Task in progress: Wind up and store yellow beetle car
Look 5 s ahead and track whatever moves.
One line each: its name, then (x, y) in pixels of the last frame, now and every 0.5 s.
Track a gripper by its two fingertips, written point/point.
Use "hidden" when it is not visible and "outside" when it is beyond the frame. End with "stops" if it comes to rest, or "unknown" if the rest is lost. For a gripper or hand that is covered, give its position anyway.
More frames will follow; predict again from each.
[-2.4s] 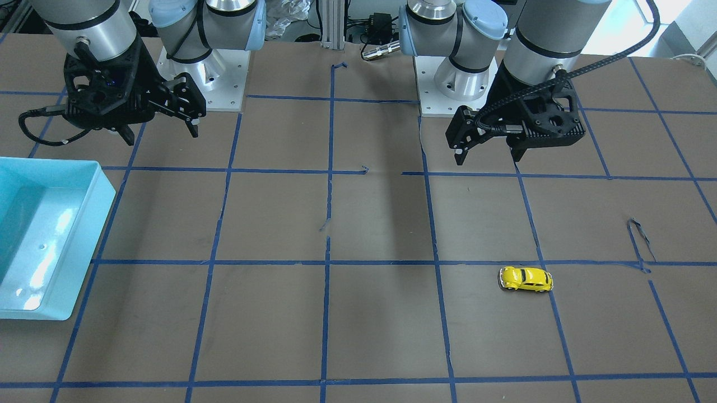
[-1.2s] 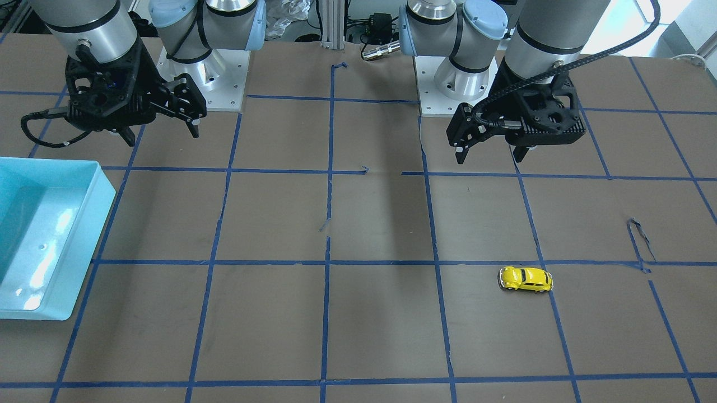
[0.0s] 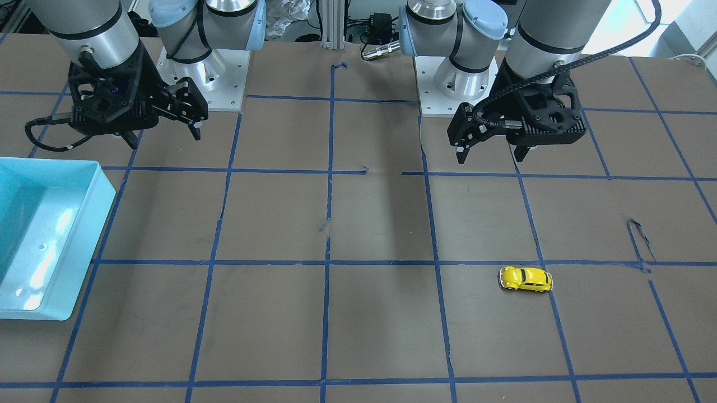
robot's left gripper: (514, 158)/(461, 159) (513, 158)/(461, 159) (530, 169)/(476, 166) (568, 198)/(519, 177) (559, 237)/(530, 201) (549, 264)/(522, 231) (550, 265)/(522, 232) (555, 267)/(529, 233) (547, 285)/(537, 246) (538, 292)/(532, 253) (533, 293)/(525, 255)

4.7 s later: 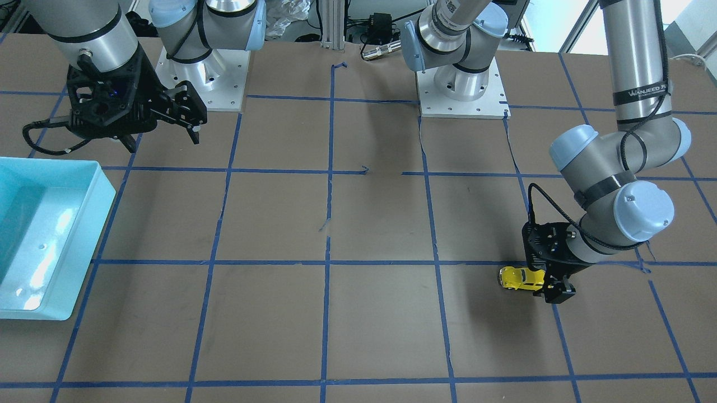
robot's left gripper: (535, 292)/(529, 253) (531, 294)/(524, 256) (530, 294)/(524, 259) (529, 292)/(524, 263) (530, 292)/(525, 263) (529, 289)/(524, 266) (528, 287)/(525, 270) stops

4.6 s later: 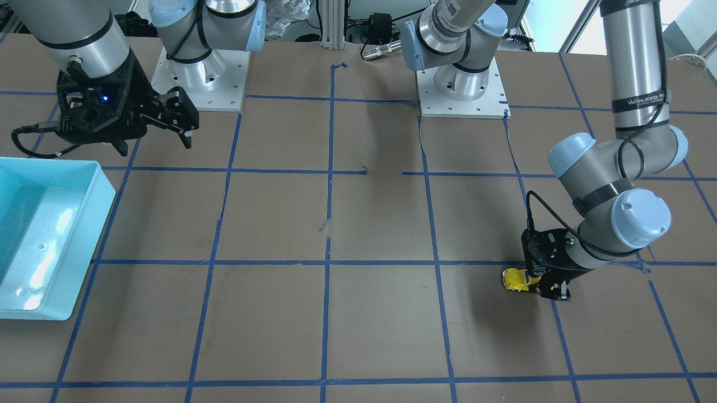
yellow beetle toy car: (529, 280) (532, 280) (536, 280) (547, 278) (557, 277) (563, 275) (567, 274) (562, 273) (538, 271) (454, 264) (360, 256)
robot's left gripper: (530, 288)/(527, 271) (534, 288)/(530, 271) (537, 287)/(534, 270) (549, 285)/(546, 268) (560, 283)/(556, 267) (565, 282)/(561, 265) (571, 281)/(567, 264) (571, 281)/(567, 264) (581, 290)/(572, 258) stops
robot's right gripper: (186, 144)/(128, 150) (187, 144)/(129, 150) (187, 146)/(130, 153) (187, 146)/(130, 154) (187, 146)/(130, 154) (187, 146)/(130, 154) (186, 146)/(129, 154) (164, 150)/(105, 154) (159, 153)/(99, 157) (159, 154)/(98, 157) (174, 153)/(114, 155)

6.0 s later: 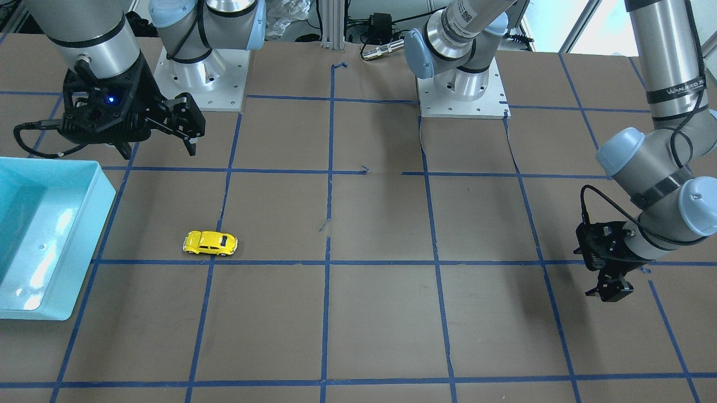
robot's left gripper: (587, 292)/(575, 254) (582, 279)/(551, 244) (519, 257)/(470, 235) (480, 201)/(426, 188) (507, 153)/(453, 143) (531, 146)/(477, 137) (536, 151)/(482, 141) stops
robot's right gripper: (190, 151)/(132, 154) (189, 157)/(131, 164) (198, 177)/(152, 201) (203, 201)/(177, 235) (203, 225)/(189, 261) (207, 234)/(196, 271) (207, 240)/(200, 266) (198, 252)/(198, 254) (144, 250)/(144, 250) (160, 233)/(159, 236) (212, 218)/(200, 246)

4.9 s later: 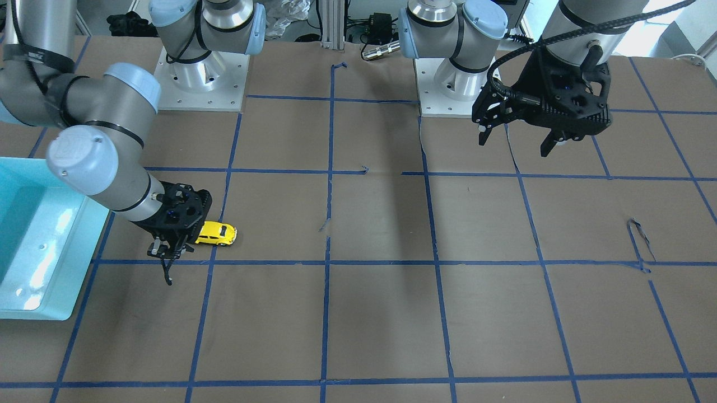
yellow beetle toy car: (210, 233) (210, 233) (209, 233) (183, 237) (156, 241) (120, 239) (75, 233) (31, 226) (28, 227) (37, 231) (43, 233)
robot's right gripper: (199, 223)/(190, 245) (218, 212)/(203, 247) (216, 212)/(203, 245) (213, 222)/(206, 240) (177, 233)/(167, 253) (80, 218)/(65, 241) (7, 208)/outside (15, 213)/(4, 233) (39, 213)/(29, 232) (39, 209)/(22, 239) (29, 193)/outside

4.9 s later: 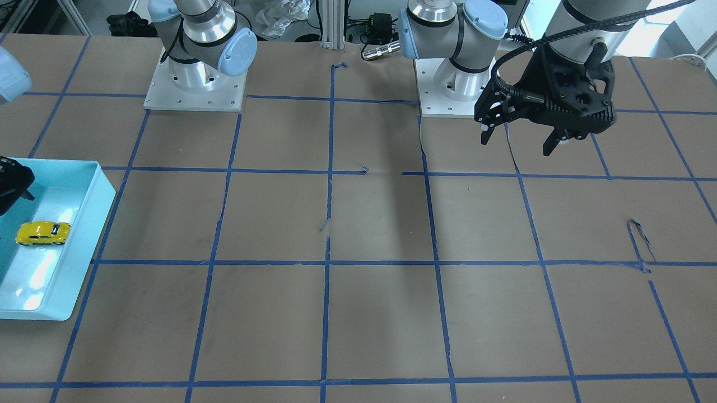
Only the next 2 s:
robot's right gripper: (30, 199)/outside (28, 169)/outside (80, 154)/(22, 163) (143, 144)/(86, 141) (183, 142)/(128, 137)

